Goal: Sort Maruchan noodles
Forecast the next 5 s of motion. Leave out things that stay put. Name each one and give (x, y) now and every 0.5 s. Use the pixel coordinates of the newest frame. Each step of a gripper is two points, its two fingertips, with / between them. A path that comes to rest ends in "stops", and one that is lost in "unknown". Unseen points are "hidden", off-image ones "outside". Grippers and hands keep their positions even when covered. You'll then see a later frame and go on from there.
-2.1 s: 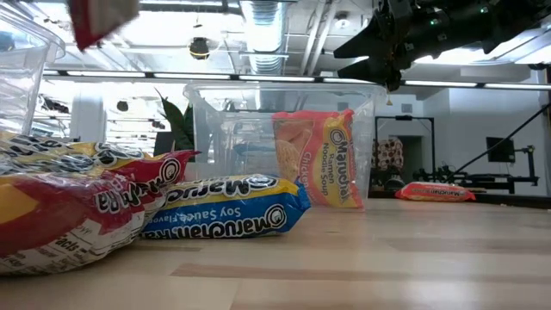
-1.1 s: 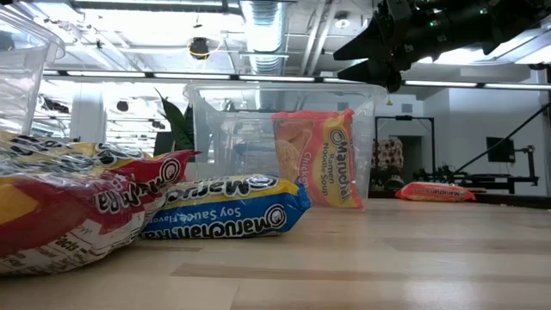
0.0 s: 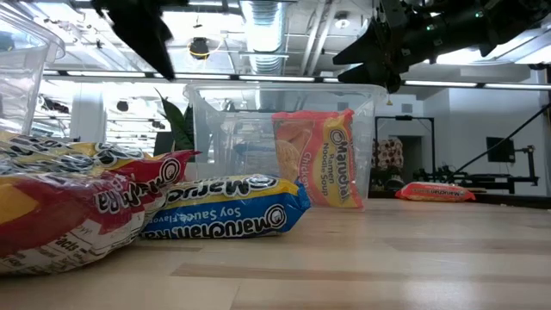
orange chicken ramen packet: (435, 192) (435, 192) (435, 192) (435, 192) (433, 189) (409, 146) (363, 103) (319, 135) (305, 162) (307, 167) (307, 167)
robot's left gripper: (173, 77)/(170, 75) (209, 87)/(209, 84) (205, 75)/(206, 72) (205, 80)/(206, 78) (205, 81)/(206, 78) (204, 82)/(205, 80) (204, 82)/(205, 80) (204, 82)/(205, 79) (204, 82)/(205, 80) (197, 90)/(201, 88) (152, 153)/(158, 153)
robot's right gripper: (332, 62)/(338, 79) (359, 100)/(372, 108) (417, 168)/(440, 165) (415, 192)/(436, 187) (432, 189)/(433, 188) (429, 135)/(429, 135) (363, 30)/(363, 30) (326, 30)/(328, 33) outside/(325, 13) (317, 10)/(325, 30) (317, 22)/(326, 40)

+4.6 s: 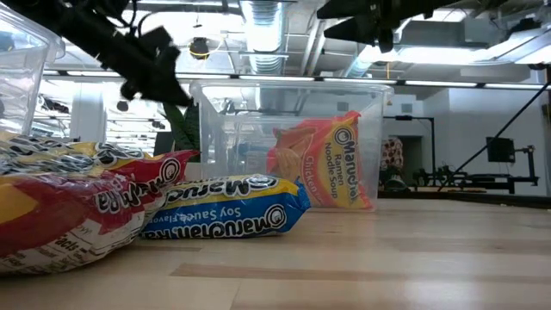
robot's left gripper: (187, 102)/(191, 101) (155, 159)/(162, 159) (157, 172)/(164, 173) (153, 175)/(153, 175) (167, 134)/(167, 134) (148, 164)/(155, 164) (150, 170)/(162, 173) (151, 183)/(161, 190) (155, 166)/(155, 166) (160, 99)/(160, 99) (168, 93)/(168, 93)
robot's right gripper: (317, 17)/(325, 35) (317, 22)/(326, 40) (318, 25)/(326, 42) (318, 25)/(326, 42) (318, 26)/(327, 43) (318, 30)/(327, 47) stops

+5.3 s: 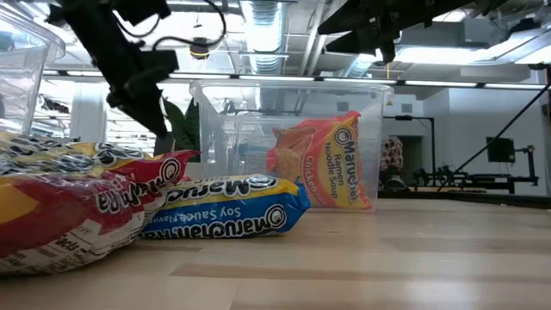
robot's left gripper: (164, 132)/(166, 132) (164, 153)/(167, 155) (165, 163)/(165, 163) (163, 180)/(164, 183) (151, 195)/(151, 196) (156, 161)/(156, 161) (164, 115)/(164, 115) (149, 143)/(149, 141) (156, 157)/(153, 158) (149, 185)/(145, 198) (140, 196)/(140, 196)

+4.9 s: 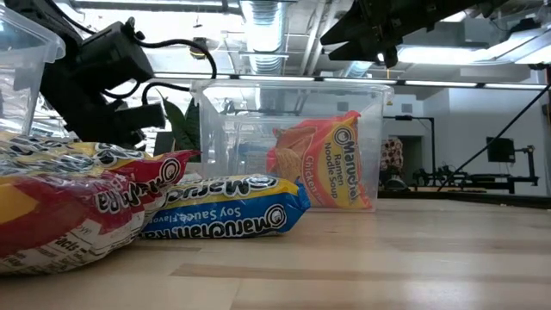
orange chicken ramen packet: hidden (158, 161) (173, 90) (234, 74) (252, 114) (246, 131) stops
robot's left gripper: (141, 199)/(141, 200) (145, 145)/(145, 145) (162, 69)/(162, 69) (229, 19)/(229, 19) (249, 52)/(251, 52) (217, 33)/(223, 29) (181, 66)/(189, 61) (116, 138)/(131, 140) (119, 170)/(134, 174) (111, 193)/(122, 199) (139, 165)/(139, 165)

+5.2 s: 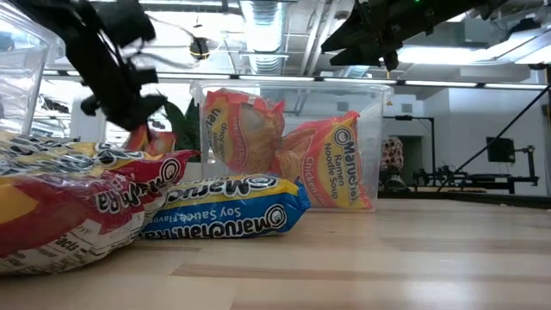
orange chicken ramen packet: (149, 155) (171, 101) (218, 88) (264, 76) (301, 143) stops
robot's left gripper: (148, 139)/(148, 139) (171, 78)/(171, 78) (215, 16)/(215, 16) (260, 42)/(261, 41) (254, 24)/(262, 18) (203, 3)/outside (201, 24)/(192, 12) (201, 25)/(193, 13) (202, 25)/(193, 13) (202, 24)/(193, 13) (202, 27)/(195, 17)
robot's right gripper: (322, 50)/(331, 63) (322, 50)/(331, 63) (322, 50)/(331, 63) (322, 50)/(331, 63) (323, 53)/(332, 66) (323, 53)/(332, 66) (322, 52)/(332, 65) (469, 55)/(460, 94) outside outside outside

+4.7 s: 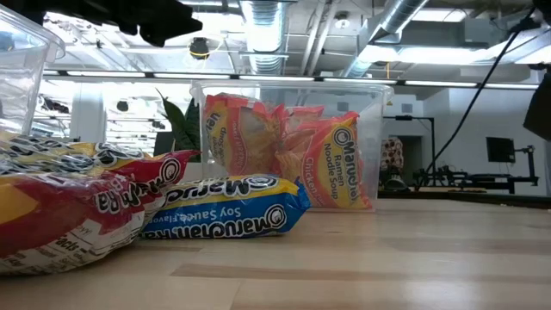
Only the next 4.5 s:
clear plastic bin: (291, 145) (291, 145) (291, 145) (291, 145) (291, 145) (291, 145) (291, 145) (289, 140) (329, 117) (350, 111)
orange chicken ramen packet: (322, 164) (322, 164) (322, 164) (322, 164) (322, 164) (322, 164) (322, 164) (314, 159) (329, 155) (352, 171)
orange chicken ramen packet: (307, 167) (307, 167) (307, 167) (307, 167) (307, 167) (307, 167) (307, 167) (309, 166) (360, 153) (377, 155)
orange chicken ramen packet: (243, 137) (243, 137) (243, 137) (243, 137) (243, 137) (243, 137) (243, 137) (240, 131) (301, 76) (316, 56)
orange chicken ramen packet: (298, 145) (298, 145) (298, 145) (298, 145) (298, 145) (298, 145) (298, 145) (295, 140) (343, 120) (351, 130)
blue soy sauce ramen packet: hidden (548, 209) (491, 9) (298, 30) hidden hidden hidden hidden hidden hidden
robot's right gripper: outside outside outside (312, 20)/(312, 20) (302, 87)/(302, 87) (302, 74)/(313, 80) (326, 67)/(339, 72) (370, 86)/(373, 97) (436, 88)/(418, 110) (373, 79)/(371, 85)

